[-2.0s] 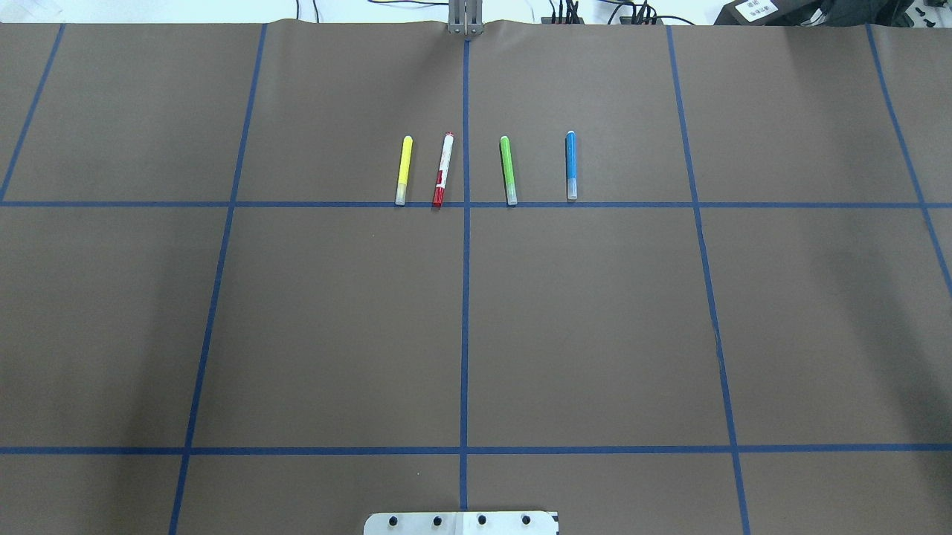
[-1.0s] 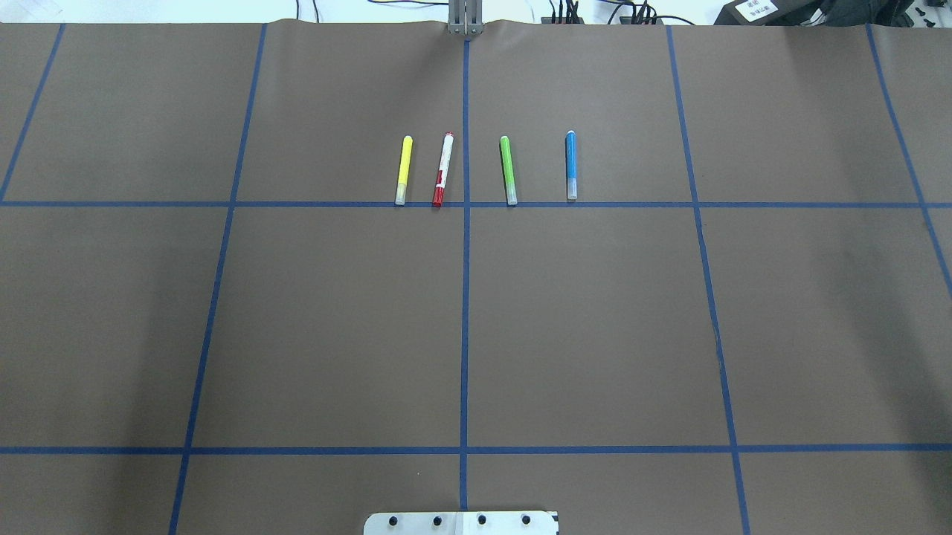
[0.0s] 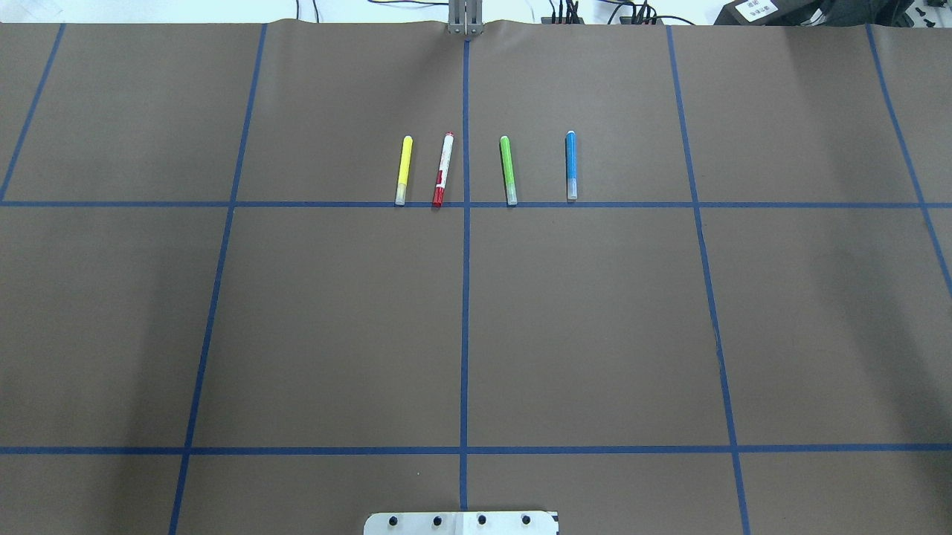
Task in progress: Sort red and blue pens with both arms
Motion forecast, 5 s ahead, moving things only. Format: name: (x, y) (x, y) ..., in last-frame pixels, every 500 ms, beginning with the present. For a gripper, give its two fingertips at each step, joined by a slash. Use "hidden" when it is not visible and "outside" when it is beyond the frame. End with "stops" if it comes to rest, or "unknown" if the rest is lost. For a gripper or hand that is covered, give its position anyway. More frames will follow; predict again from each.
robot's left gripper: outside outside outside/(43, 222) (171, 204)/(223, 215) (307, 191)/(359, 207) (412, 158)/(458, 172) (430, 142)/(467, 157) (428, 144)/(463, 156) (432, 147)/(466, 156) (438, 148)/(462, 154) (438, 150)/(456, 154)

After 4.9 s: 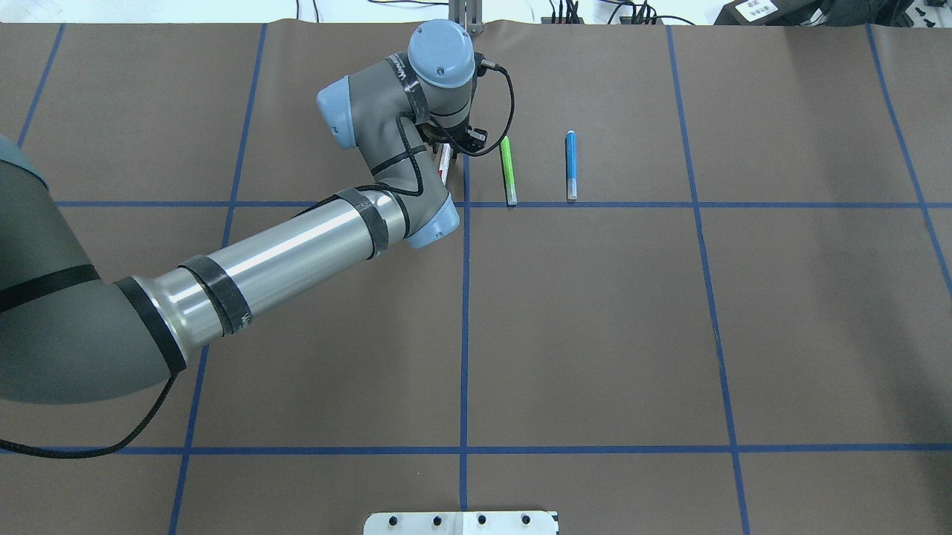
red and white marker: (443, 171) (444, 165) (447, 145) (390, 136) (268, 133) (91, 148) hidden hidden hidden hidden hidden
robot's left gripper: (438, 150)/(456, 154) (442, 151)/(450, 153) (454, 128)/(462, 130) (419, 115)/(428, 115) (272, 104)/(282, 103) (80, 122)/(91, 121) outside outside outside outside outside
robot's right gripper: outside outside outside outside (891, 210)/(945, 206) (863, 201)/(918, 199) (852, 193)/(907, 192) stops

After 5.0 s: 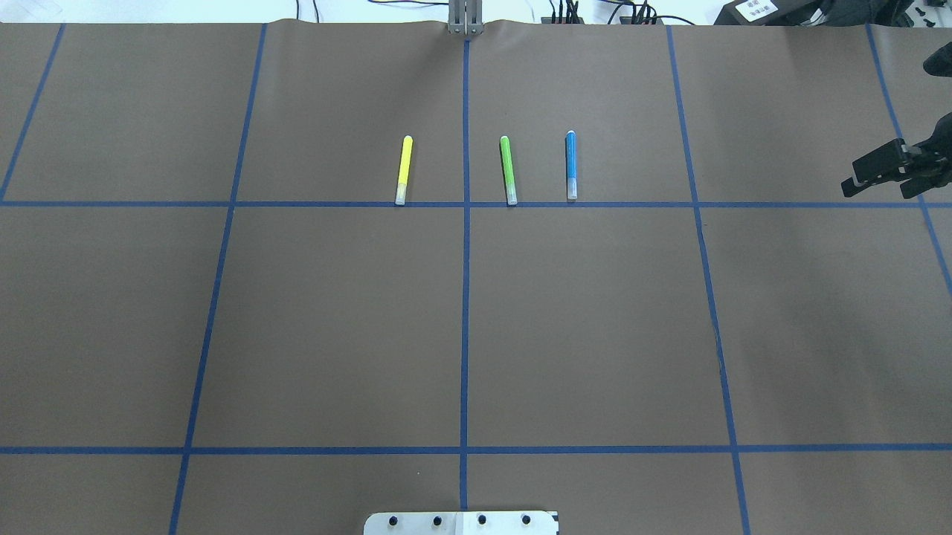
robot's right gripper: (846, 192)/(901, 192) (845, 193)/(900, 194) (844, 195)/(899, 196) (841, 198)/(897, 199) (839, 201)/(894, 201) (839, 202)/(894, 203) (839, 202)/(894, 203) (836, 203)/(891, 204) (833, 203)/(889, 205) (832, 204)/(888, 206) (796, 197)/(853, 199)

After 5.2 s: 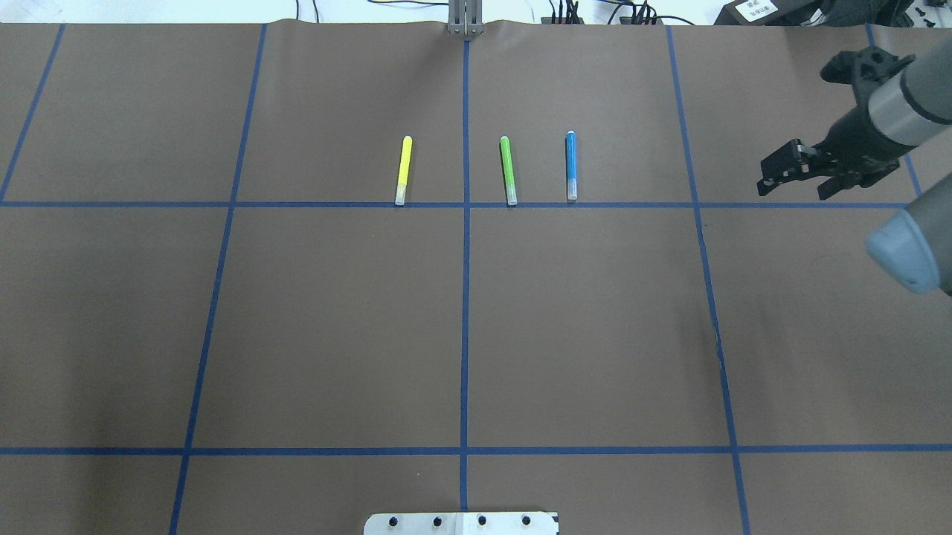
blue pen: (571, 165) (571, 165) (571, 165) (571, 165) (571, 165) (571, 165) (571, 165) (572, 164) (585, 157) (646, 145) (790, 157)
robot's right gripper: (760, 191)/(816, 194) (662, 154)/(716, 159) (593, 123)/(642, 127) (565, 137)/(610, 139) (565, 154)/(600, 155) (560, 152)/(591, 154) (562, 156)/(586, 157) (568, 159)/(576, 160) (568, 148)/(577, 148) (635, 131)/(645, 133) (779, 144)/(789, 145)

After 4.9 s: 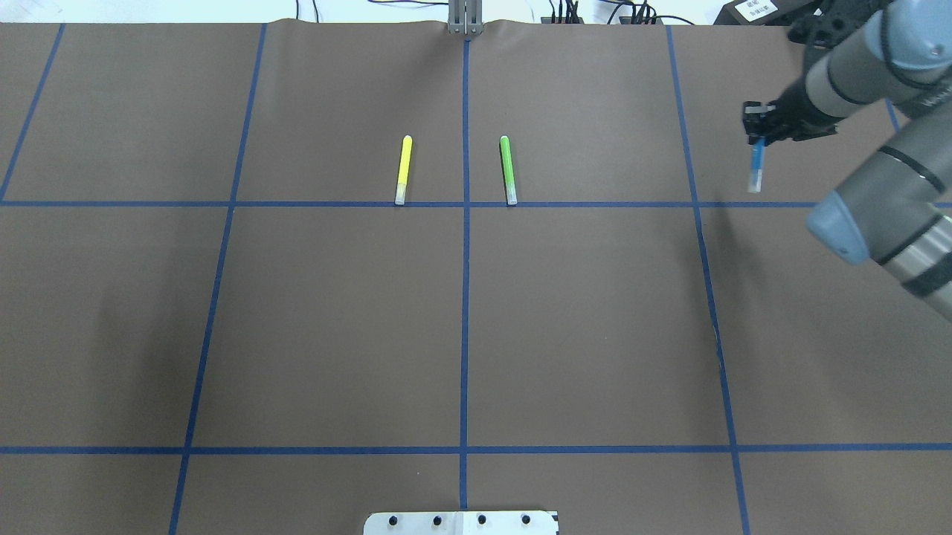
blue pen: (757, 150) (903, 180) hidden hidden hidden hidden hidden hidden hidden hidden hidden
robot's right gripper: (749, 139)/(759, 140) (929, 179)/(941, 179) outside outside outside outside outside outside outside outside outside

